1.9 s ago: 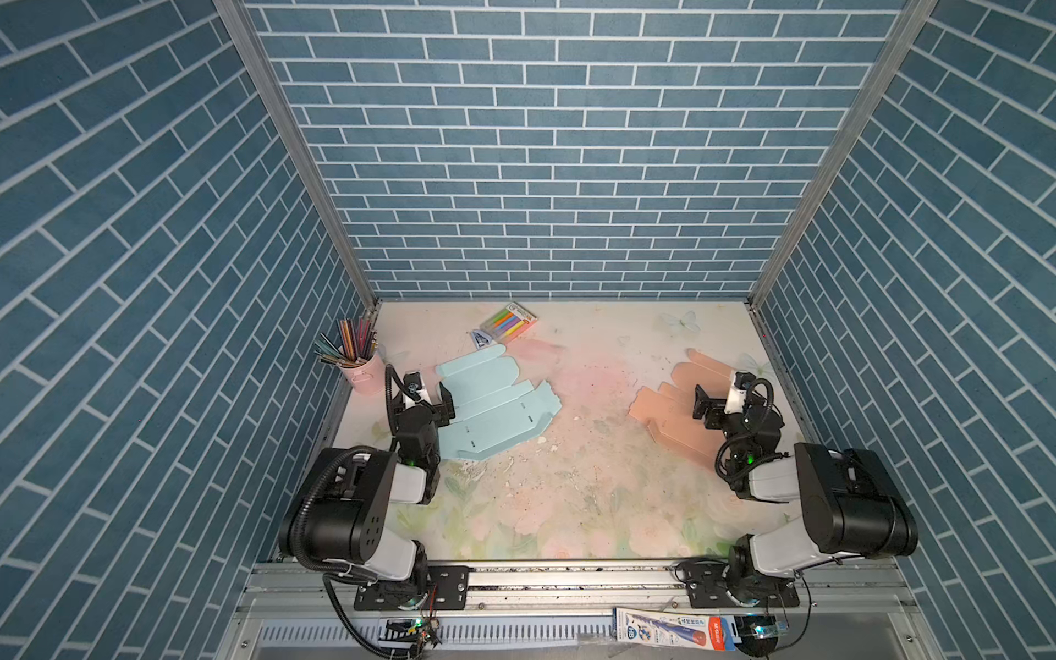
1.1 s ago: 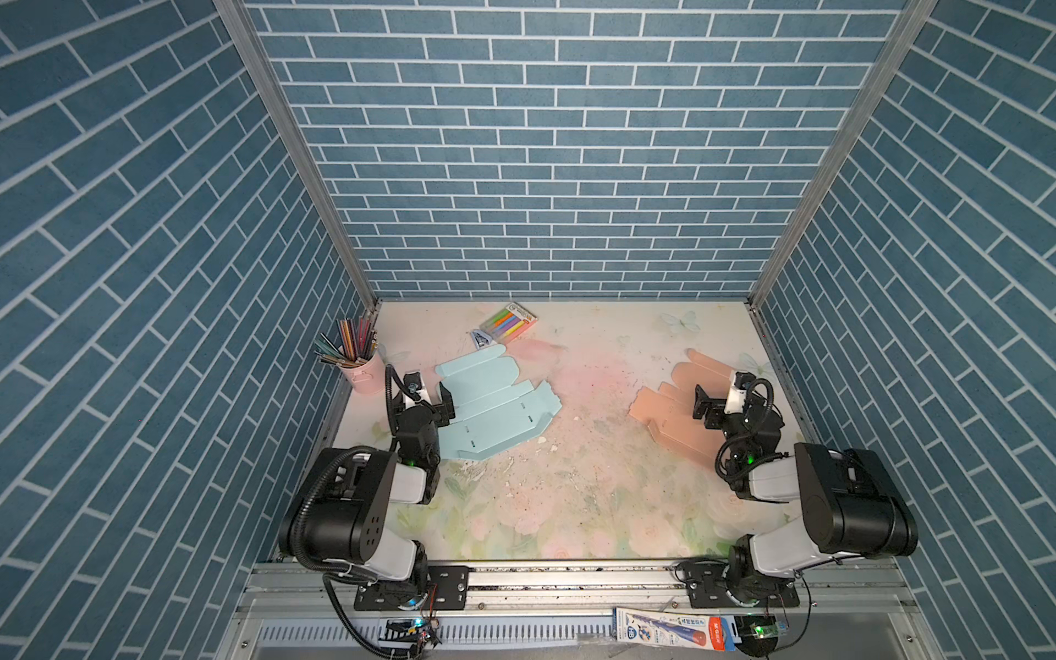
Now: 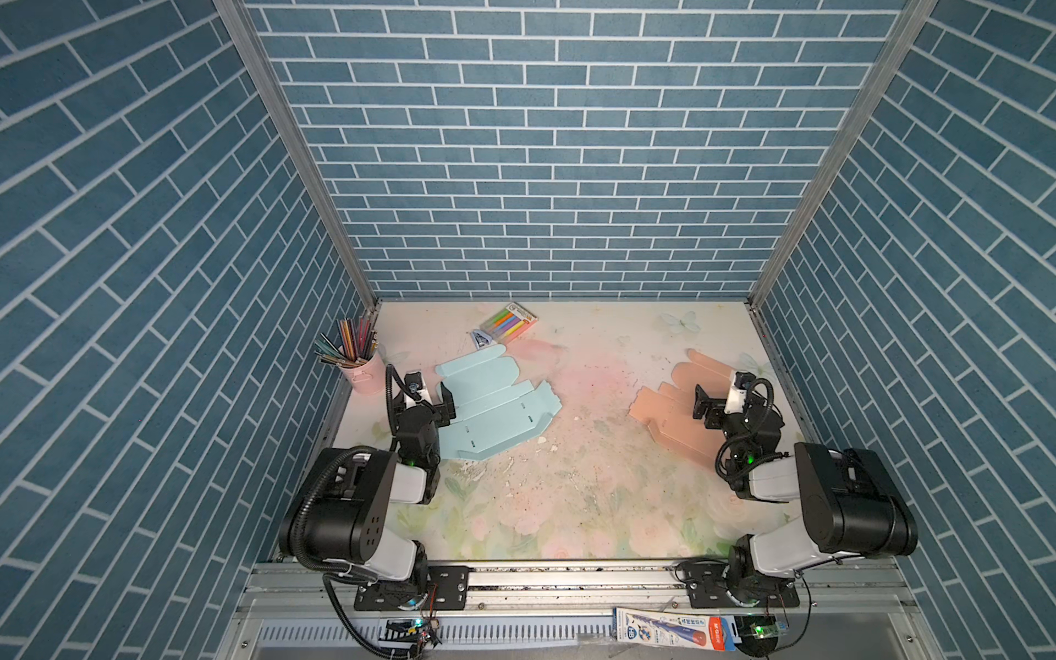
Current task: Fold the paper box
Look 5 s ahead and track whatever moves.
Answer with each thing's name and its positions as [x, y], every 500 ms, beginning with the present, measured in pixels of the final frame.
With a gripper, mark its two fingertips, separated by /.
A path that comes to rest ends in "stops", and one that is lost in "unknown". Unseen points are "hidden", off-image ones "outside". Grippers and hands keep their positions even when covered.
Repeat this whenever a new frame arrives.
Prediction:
robot's left gripper: [404, 391]/[441, 384] [404, 391]/[441, 384] [402, 378]/[441, 372] [463, 366]/[499, 363] [490, 405]/[523, 404] [503, 436]/[535, 439] [528, 448]/[559, 451] [552, 444]/[583, 448] [481, 420]/[514, 416] [464, 449]/[497, 442] [478, 454]/[508, 446]
robot's right gripper: [699, 387]/[739, 389] [699, 387]/[739, 389] [699, 380]/[741, 382] [670, 366]/[710, 368] [619, 405]/[652, 400] [611, 414]/[642, 410] [614, 417]/[644, 414] [615, 426]/[645, 421] [602, 432]/[630, 424] [587, 440]/[614, 429] [587, 440]/[613, 430]

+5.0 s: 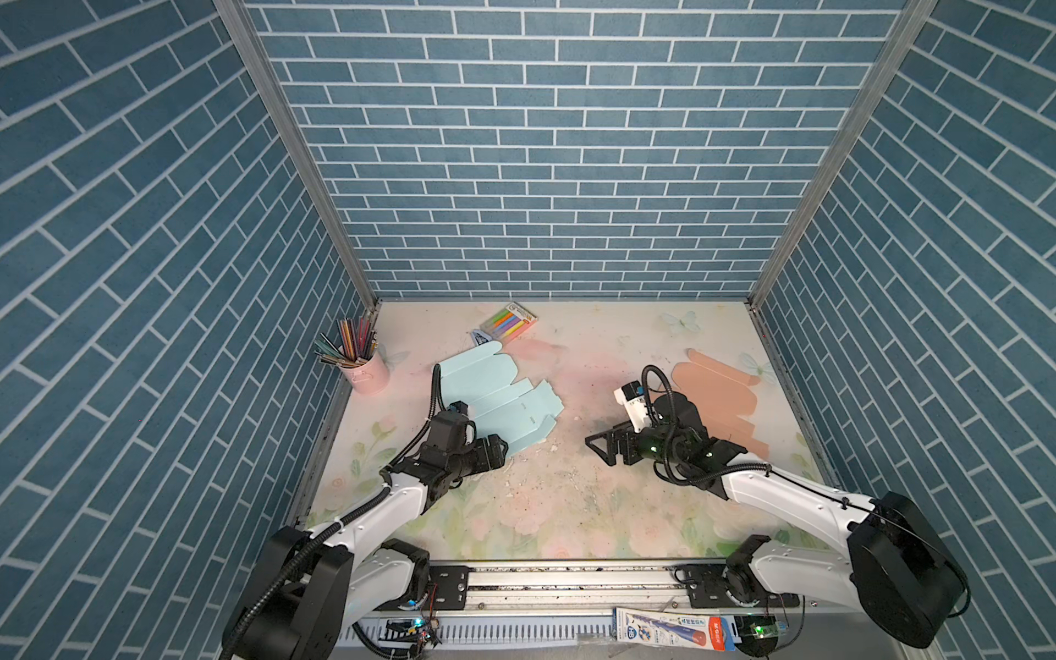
light blue paper box: [493, 404] [501, 413] [508, 421] [510, 422] [509, 422] [509, 422] [509, 424] [510, 425] [526, 439] [548, 453] [553, 457]
robot's left gripper: [476, 454]/[507, 447] [506, 464]/[536, 462] [558, 450]/[585, 452] [515, 422]/[542, 420] [505, 437]/[532, 435] [505, 437]/[531, 434] [504, 440]/[529, 438] [497, 443]/[524, 440] [493, 439]/[520, 437] [497, 454]/[525, 452] [503, 473]/[531, 472]
robot's right gripper: [587, 440]/[613, 430] [586, 437]/[613, 427] [595, 428]/[622, 422] [578, 414]/[604, 410] [559, 418]/[573, 420] [553, 418]/[563, 421] [554, 418]/[561, 420] [558, 420]/[560, 421] [571, 420]/[572, 420] [593, 424]/[594, 424] [590, 428]/[600, 425]

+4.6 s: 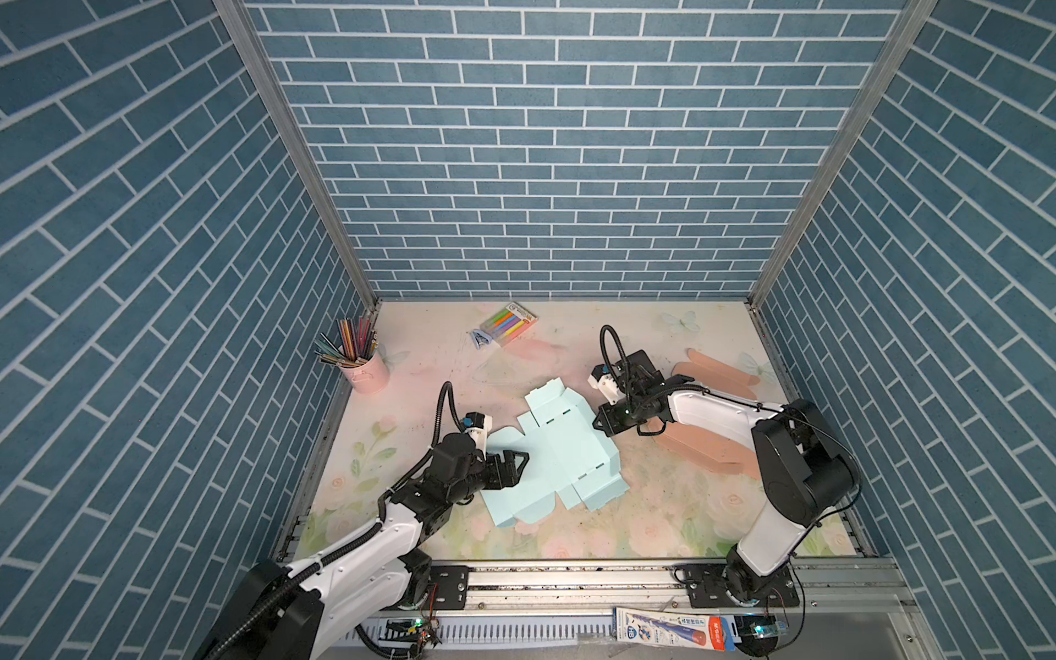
light blue paper box: [553, 455] [553, 457] [553, 459] [552, 466] [552, 473] stops
robot's left gripper: [500, 458]/[528, 457] [502, 473]/[531, 473] [501, 472]/[529, 471] [501, 472]/[529, 471] [520, 456]/[520, 456] [532, 406]/[533, 406] [536, 401]/[536, 401] [549, 413]/[550, 413] [531, 422]/[532, 422] [502, 440]/[503, 440] [511, 442]/[511, 442]

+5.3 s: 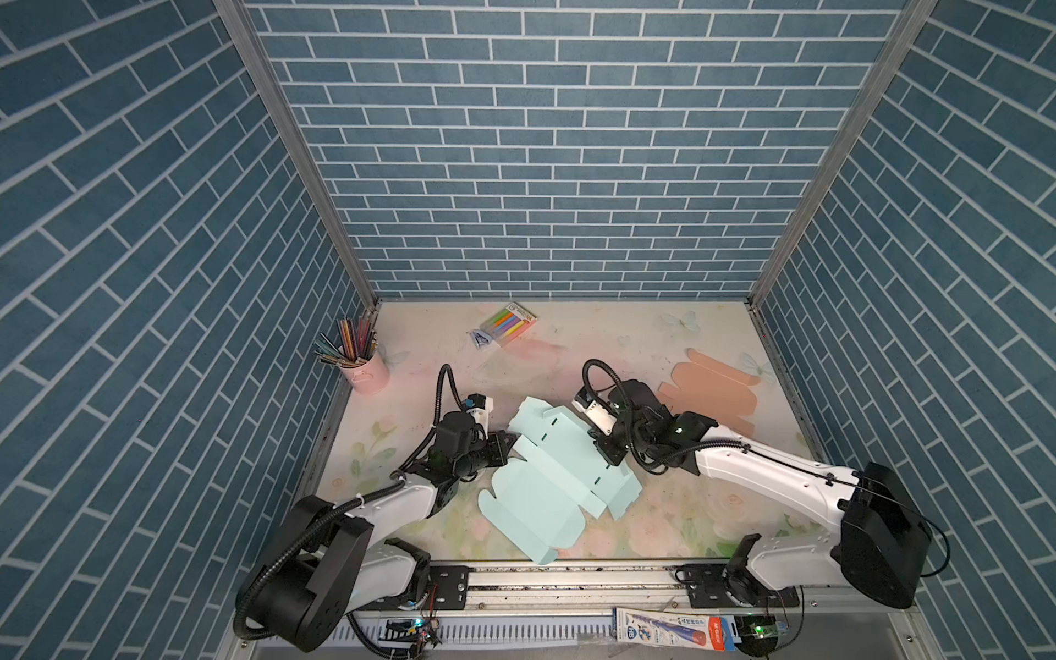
robot's left gripper: [516, 438]/[516, 438] [529, 446]/[529, 446] [534, 450]/[534, 450] [530, 449]/[530, 449] [502, 427]/[502, 427] [498, 415]/[498, 415] [516, 426]/[516, 426] [525, 439]/[525, 439] [525, 452]/[528, 452] [516, 459]/[526, 461] [516, 451]/[534, 458]

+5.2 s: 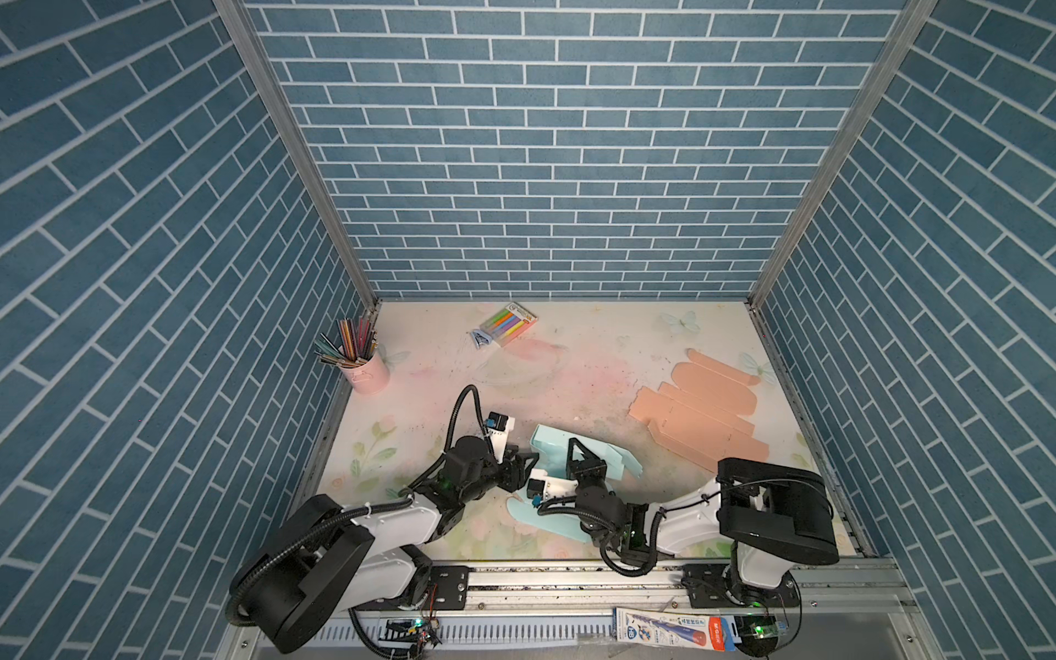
robot's left gripper: [519, 449]/[538, 457] [528, 446]/[544, 456] [532, 450]/[543, 457] [518, 441]/[522, 442] [514, 440]/[515, 440] [532, 450]/[537, 453] [532, 441]/[547, 449] [543, 440]/[551, 446] [544, 440]/[552, 446] [547, 435]/[559, 444] [554, 438]/[558, 441]

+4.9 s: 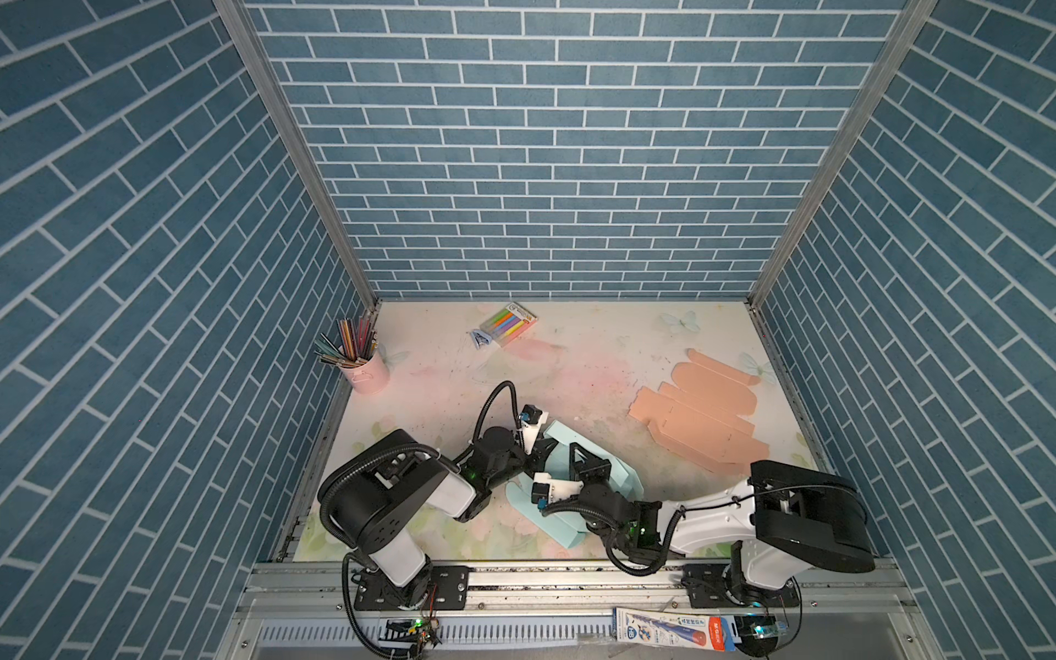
light blue paper box: [569, 482] [568, 482] [566, 488] [564, 494] stops
robot's right gripper: [573, 447]/[573, 445] [560, 463]/[564, 447] [577, 404]/[592, 385] [560, 432]/[569, 423] [557, 445]/[561, 441] stops

